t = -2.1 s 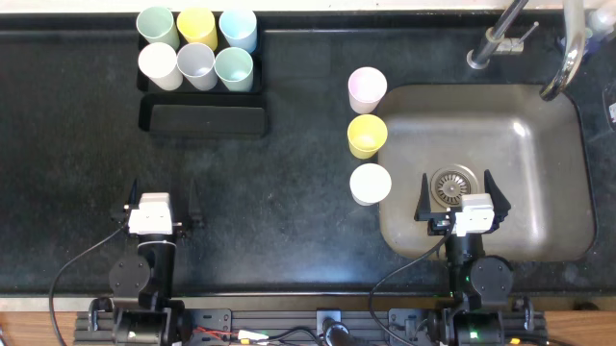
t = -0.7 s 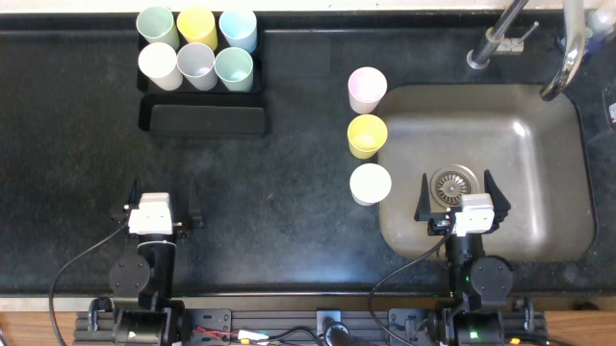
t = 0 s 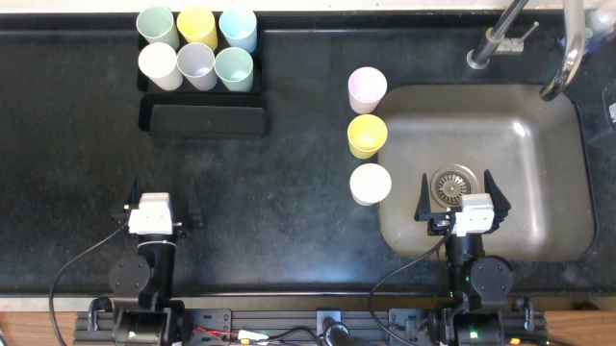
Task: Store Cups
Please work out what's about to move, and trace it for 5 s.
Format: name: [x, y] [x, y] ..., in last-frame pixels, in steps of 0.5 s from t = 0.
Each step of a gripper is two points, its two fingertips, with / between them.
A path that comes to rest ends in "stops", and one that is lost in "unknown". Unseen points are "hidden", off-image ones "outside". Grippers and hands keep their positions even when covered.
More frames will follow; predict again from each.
pink cup: [367, 89] [367, 89] [367, 89] [367, 89] [367, 89] [367, 89] [367, 89] [366, 90] [358, 88] [307, 77] [127, 65]
left gripper: [135, 179]/[193, 179] [137, 179]/[195, 179] [170, 117]/[229, 123] [248, 88]/[304, 92] [311, 68]/[364, 70] [311, 81]/[363, 83] [311, 87]/[361, 89] [319, 91]/[358, 91] [337, 88]/[344, 88] [287, 78]/[293, 77] [112, 81]/[117, 75]

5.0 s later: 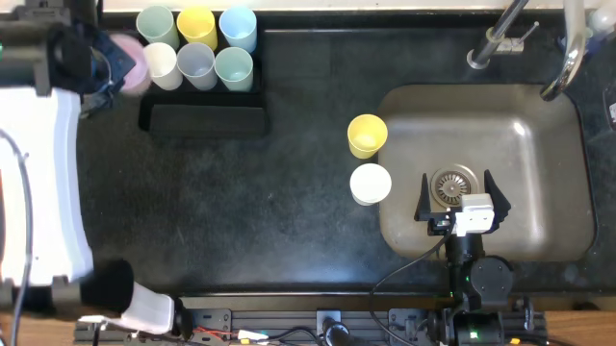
pink cup: [127, 65] [142, 95] [150, 95] [155, 101] [157, 105] stops
yellow cup: [367, 136] [367, 136] [367, 136] [367, 136] [367, 136] [367, 136] [367, 136] [367, 136] [367, 136] [366, 136] [341, 121]
left gripper: [112, 81]/[117, 75] [127, 106]/[132, 101] [136, 107]/[141, 102] [140, 112]/[146, 106] [133, 121]/[153, 103] [120, 123]/[161, 88] [186, 114]/[234, 93] [298, 128]/[352, 128] [312, 138]/[365, 138] [322, 138]/[360, 138] [318, 123]/[326, 122]

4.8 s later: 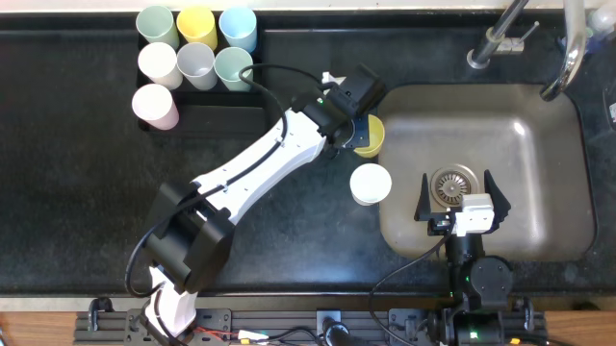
yellow cup: [365, 136] [304, 100] [188, 81] [191, 90] [195, 98] [197, 103] stops
left gripper: [343, 137]/[350, 137] [281, 102]/[289, 100] [171, 91]/[177, 86] [176, 100]/[181, 96] [175, 110]/[187, 100] [168, 121]/[197, 97] [163, 128]/[204, 93] [162, 119]/[207, 84] [113, 181]/[161, 161] [119, 178]/[175, 163] [148, 171]/[206, 172]

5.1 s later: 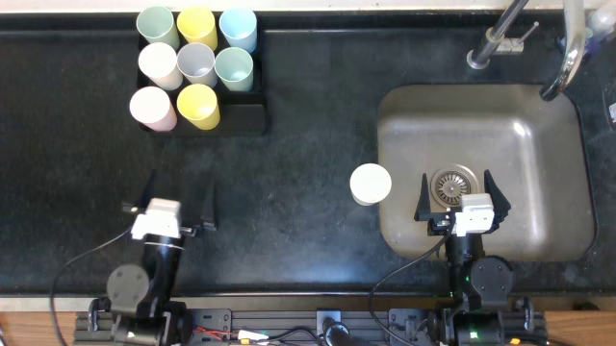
white cup: [370, 185] [370, 185] [370, 185] [370, 185] [370, 185] [370, 185] [370, 185] [370, 185] [370, 185] [374, 184] [335, 146]
left gripper: [154, 170]/[213, 176] [165, 174]/[220, 185] stops
right gripper: [424, 173]/[487, 170] [424, 173]/[487, 170] [424, 173]/[487, 170] [424, 173]/[487, 170] [432, 173]/[499, 171] [429, 174]/[497, 166] [394, 176]/[449, 153] [382, 178]/[431, 151] [380, 180]/[425, 154] [388, 175]/[402, 166] [348, 138]/[355, 134]

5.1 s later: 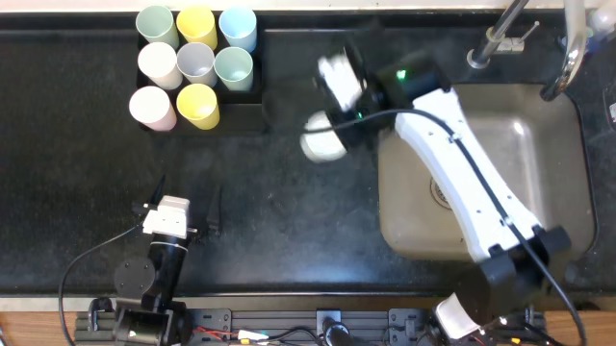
white cup: [324, 136] [255, 87] [242, 94] [244, 100] [247, 106] [246, 106] stops
right gripper: [338, 130]/[345, 125] [264, 80]/[270, 75] [249, 87]/[256, 83] [252, 93]/[258, 88] [254, 99]/[260, 94] [252, 102]/[266, 90] [252, 101]/[274, 83] [252, 100]/[282, 76] [252, 99]/[291, 68] [393, 65]/[447, 48] [442, 114]/[502, 116]

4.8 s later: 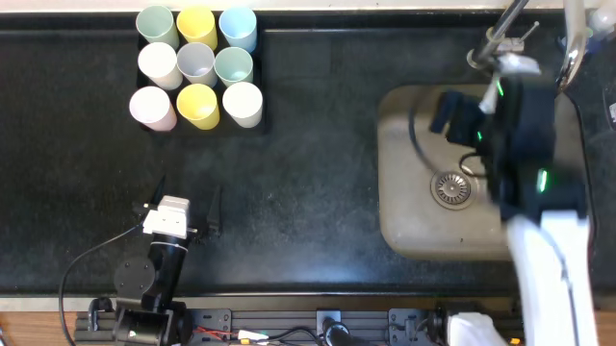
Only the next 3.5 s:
left gripper: [165, 174]/[220, 185] [165, 174]/[220, 185] [165, 174]/[220, 185] [165, 174]/[220, 185] [165, 174]/[220, 185] [164, 174]/[219, 185] [158, 175]/[214, 183] [153, 176]/[209, 181]
right gripper: [441, 101]/[504, 99] [443, 133]/[499, 141] [431, 162]/[483, 173] [434, 164]/[487, 174] [437, 167]/[491, 174] stops

